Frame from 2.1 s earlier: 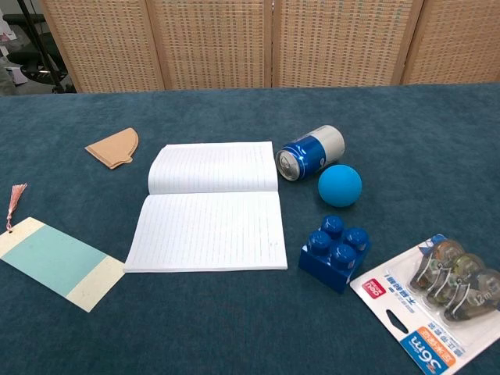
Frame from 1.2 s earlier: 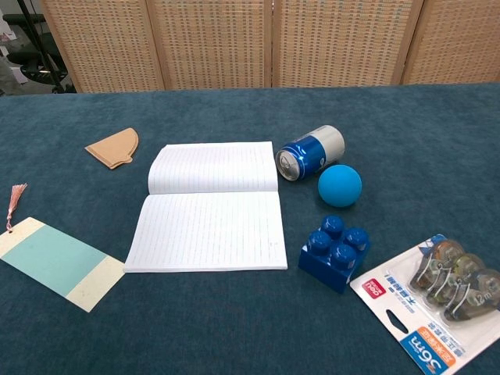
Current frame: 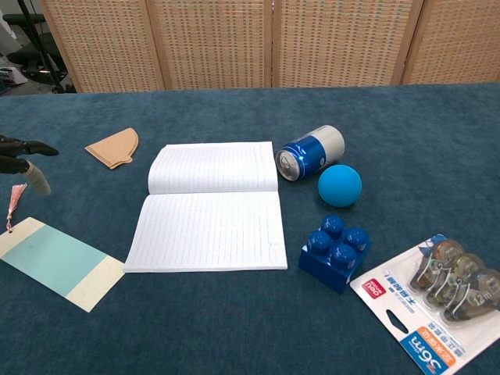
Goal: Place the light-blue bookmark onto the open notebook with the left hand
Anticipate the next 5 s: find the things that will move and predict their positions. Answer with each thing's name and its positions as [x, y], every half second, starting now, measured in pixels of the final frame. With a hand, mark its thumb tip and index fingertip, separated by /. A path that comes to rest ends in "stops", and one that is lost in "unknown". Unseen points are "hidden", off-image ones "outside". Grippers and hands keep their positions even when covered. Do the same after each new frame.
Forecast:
robot hand: [0, 238]/[48, 195] [0, 262]/[59, 217] [10, 279]/[76, 227] [20, 283]/[84, 233] [25, 286]/[85, 237] [27, 287]/[86, 240] [28, 287]/[84, 241] [29, 287]/[84, 241] [30, 286]/[84, 241] [30, 285]/[82, 242] [31, 279]/[80, 238]

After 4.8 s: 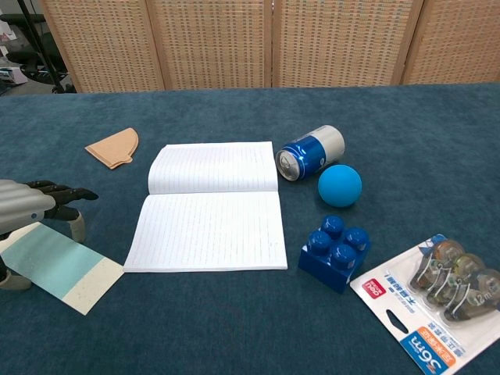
light-blue bookmark with pink tassel: [53, 260] [55, 247] [55, 227] [44, 208] [37, 198] [66, 204] [123, 195] [155, 193] [166, 195] [180, 202] [186, 198]
robot hand: [30, 284]/[80, 242] [33, 270]/[80, 230] [35, 251]/[83, 209] [22, 232]/[72, 192] [14, 223]/[65, 181] [44, 229]/[87, 187] [110, 219]/[144, 178] [151, 216]/[174, 176] [163, 218]/[181, 179] [179, 224]/[195, 186] [186, 221]/[198, 183]

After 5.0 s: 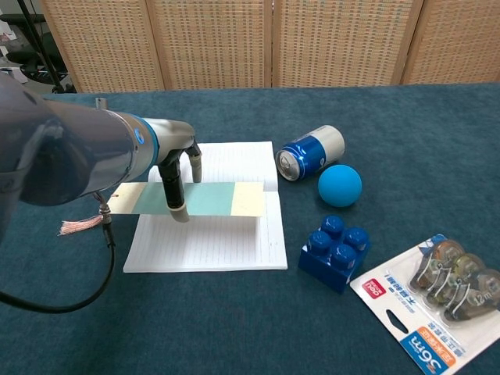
light-blue bookmark with pink tassel: [186, 198] [194, 199] [196, 199] [202, 200] [205, 198] [203, 198] [208, 211] stops
robot hand: [186, 221]/[198, 183] [195, 222]/[204, 183] [199, 222]/[205, 183] [204, 223]/[211, 184] [206, 221]/[213, 183] [205, 221]/[212, 182] [208, 225]/[214, 184] [212, 216]/[223, 164] [179, 204]/[210, 170] [155, 212]/[196, 186] [143, 228]/[184, 206]

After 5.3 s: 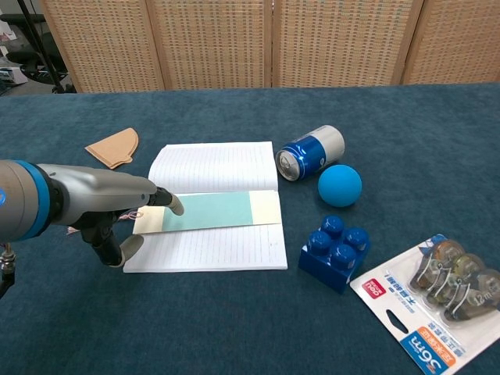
robot hand: [141, 236]/[180, 215] [137, 236]/[174, 216] [139, 236]/[175, 217] [138, 233]/[173, 215] [139, 232]/[172, 215] [142, 230]/[173, 214] [144, 227]/[175, 210] [148, 216]/[178, 198] [145, 195]/[178, 160] [92, 162]/[122, 82] [10, 112]/[0, 27]

